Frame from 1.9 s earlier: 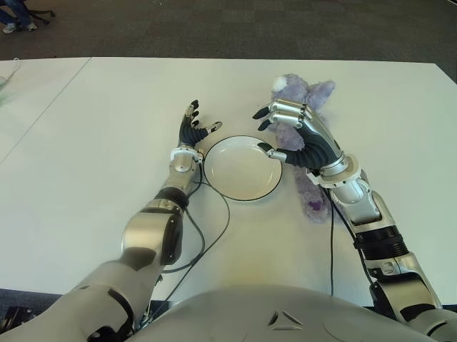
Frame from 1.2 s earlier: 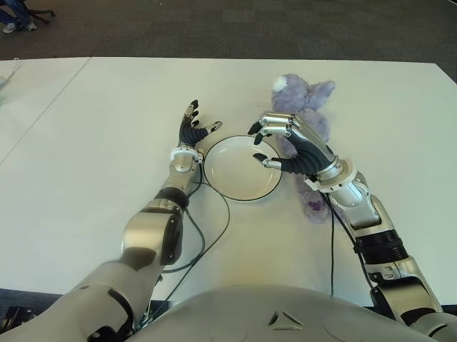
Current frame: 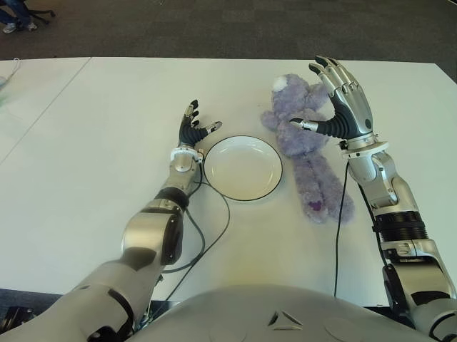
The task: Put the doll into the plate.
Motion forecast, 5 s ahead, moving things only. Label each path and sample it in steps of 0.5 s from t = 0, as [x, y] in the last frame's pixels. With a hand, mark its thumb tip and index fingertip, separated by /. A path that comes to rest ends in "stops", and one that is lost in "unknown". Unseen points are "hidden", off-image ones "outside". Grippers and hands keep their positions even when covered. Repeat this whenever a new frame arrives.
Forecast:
right robot hand: [290, 120]/[315, 58] [291, 125]/[316, 65] [293, 128]/[317, 75] [293, 132]/[315, 86] [293, 138]/[313, 97] [293, 141]/[311, 104] [293, 142]/[309, 106] [297, 142]/[309, 110] [292, 147]/[304, 116] [287, 151]/[296, 122] [292, 145]/[296, 120]

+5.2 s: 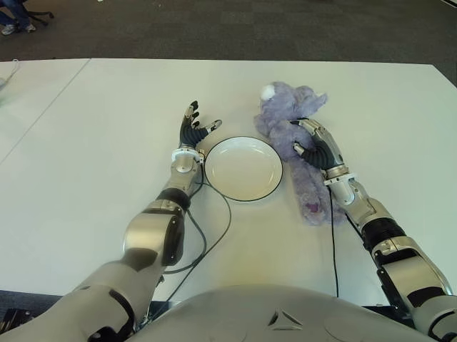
purple plush doll: [300, 148] [302, 145] [304, 143] [312, 131] [324, 111] [333, 96] [326, 98] [313, 110] [292, 130] [274, 146] [266, 152]
right robot hand: [294, 143]/[296, 119] [299, 140]/[300, 118] [303, 138]/[305, 116] [313, 127]/[317, 102] [328, 110]/[334, 80] [338, 99]/[347, 64] [332, 101]/[339, 64] [320, 111]/[322, 74] [299, 129]/[294, 93] [282, 143]/[272, 108] [272, 150]/[261, 116]

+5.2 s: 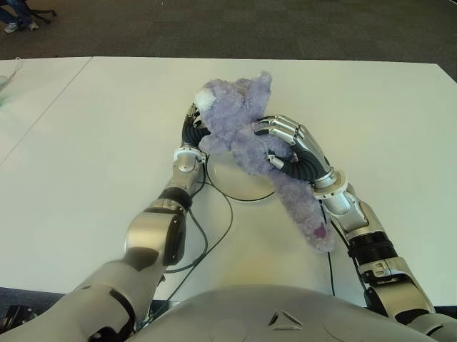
purple plush doll: [264, 154] [257, 163] [257, 172] [257, 179] [257, 179] [259, 173] [261, 170] stops
right robot hand: [268, 153]/[257, 120] [261, 167]/[247, 135] [258, 173]/[246, 149] [258, 197]/[246, 152] [258, 197]/[245, 148] [262, 185]/[253, 137] [283, 157]/[276, 110] [327, 104]/[322, 58] [349, 83]/[345, 40] [355, 85]/[352, 44] [338, 99]/[341, 63]

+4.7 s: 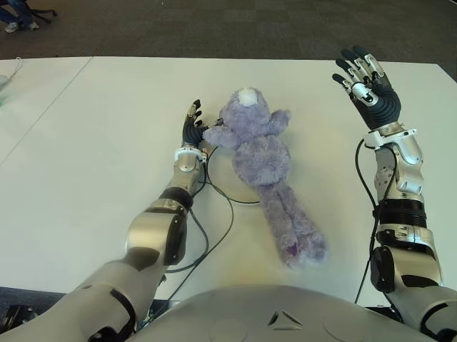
right robot hand: [354, 86]/[354, 46] [328, 107]/[332, 74] [309, 113]/[323, 99] [304, 113]/[319, 99] [299, 116]/[317, 100] [297, 121]/[318, 103] [297, 126]/[321, 106] [300, 124]/[322, 106] [304, 122]/[322, 107] [306, 120]/[322, 107] [307, 119]/[322, 108]

